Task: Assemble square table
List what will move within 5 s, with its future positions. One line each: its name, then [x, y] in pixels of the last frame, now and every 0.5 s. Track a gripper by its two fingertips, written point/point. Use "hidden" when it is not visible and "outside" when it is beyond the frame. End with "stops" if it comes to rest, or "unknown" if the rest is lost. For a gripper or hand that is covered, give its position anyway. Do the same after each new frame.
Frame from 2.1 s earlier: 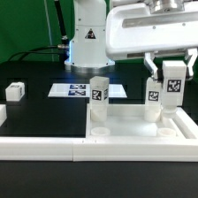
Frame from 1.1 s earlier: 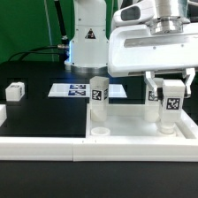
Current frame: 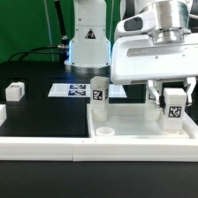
white tagged table leg: [174, 113] [172, 111] [172, 111] [172, 111] [172, 111] [172, 111] [172, 111] [173, 111] [175, 112] [177, 113] [179, 113]
white square tabletop: [133, 123] [133, 123] [133, 123] [133, 123] [133, 123] [133, 123] [133, 123] [134, 123] [137, 124] [140, 124] [140, 124]
white tagged table leg: [100, 97] [100, 97] [100, 97] [100, 97] [100, 97] [100, 97] [100, 97] [101, 97] [105, 97] [107, 97] [107, 97]
white tagged table leg: [153, 97] [153, 97] [153, 97] [153, 97] [153, 97] [153, 97] [153, 97] [154, 97] [159, 98] [161, 98] [161, 98]
gripper: [165, 107]/[183, 106] [155, 107]/[191, 105] [154, 107]/[192, 105] [164, 101]/outside [164, 102]/outside [155, 101]/[195, 100] [153, 104]/[194, 104] [164, 104]/[182, 104] [169, 106]/[187, 107] [168, 106]/[180, 108] [169, 105]/[176, 109]

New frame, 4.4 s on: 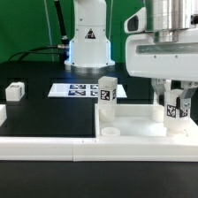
white tagged table leg: [177, 113] [179, 113] [179, 113] [179, 113] [179, 113] [178, 113] [180, 114] [181, 114] [181, 114] [179, 114] [175, 114]
gripper: [167, 106]/[181, 108] [169, 105]/[176, 109] [165, 103]/outside [161, 105]/outside [161, 109]/outside [170, 109]/[188, 110] [172, 107]/[182, 112] [178, 106]/[181, 111] [167, 102]/[196, 110] [159, 104]/outside [155, 107]/[193, 107]

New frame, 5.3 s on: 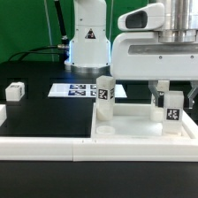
white tagged table leg: [173, 114] [175, 114] [180, 115] [178, 115] [177, 115] [177, 115] [178, 115] stops
white square tabletop: [136, 123] [139, 124] stops
gripper: [165, 107]/[183, 107] [166, 108]/[183, 110] [177, 107]/[183, 112] [179, 105]/[183, 114] [171, 103]/[196, 114] [162, 106]/outside [163, 108]/[196, 111] [171, 108]/[188, 111] [176, 107]/[185, 112] [183, 108]/[182, 113] [183, 108]/[181, 113]

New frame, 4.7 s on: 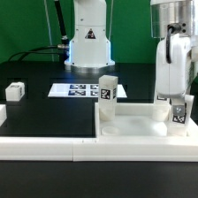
gripper: [184, 108]/[181, 113] [182, 107]/[181, 114] [174, 105]/[193, 115] [168, 108]/outside [171, 110]/outside [175, 111]/[190, 114] [177, 111]/[188, 115] [183, 112]/[184, 117] [184, 112]/[182, 117] [184, 109]/[182, 119] [172, 76]/[172, 81]

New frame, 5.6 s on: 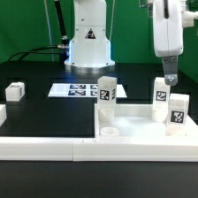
gripper: [173, 78]/[173, 83] [173, 79]/[173, 84] [136, 62]/[141, 62] [122, 63]/[141, 61] [89, 67]/[116, 65] [30, 68]/[59, 69] [31, 69]/[61, 70] [4, 82]/[30, 81] outside/[20, 86] outside/[21, 90] [3, 89]/[27, 89]

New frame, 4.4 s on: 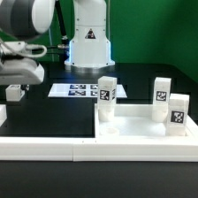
white tagged table leg: [15, 92] [15, 92] [14, 92] [14, 91] [14, 91] [25, 76] [31, 69] [37, 62] [64, 64] [79, 64] [91, 64]
gripper: outside/[22, 86] [2, 89]/[25, 89] [5, 88]/[26, 89] [10, 88]/[20, 89] [10, 88]/[20, 88] [23, 68]/[35, 68] [23, 71]/[36, 71] [33, 62]/[48, 63] [56, 65]/[72, 67] [78, 60]/[95, 61] [93, 72]/[110, 73]

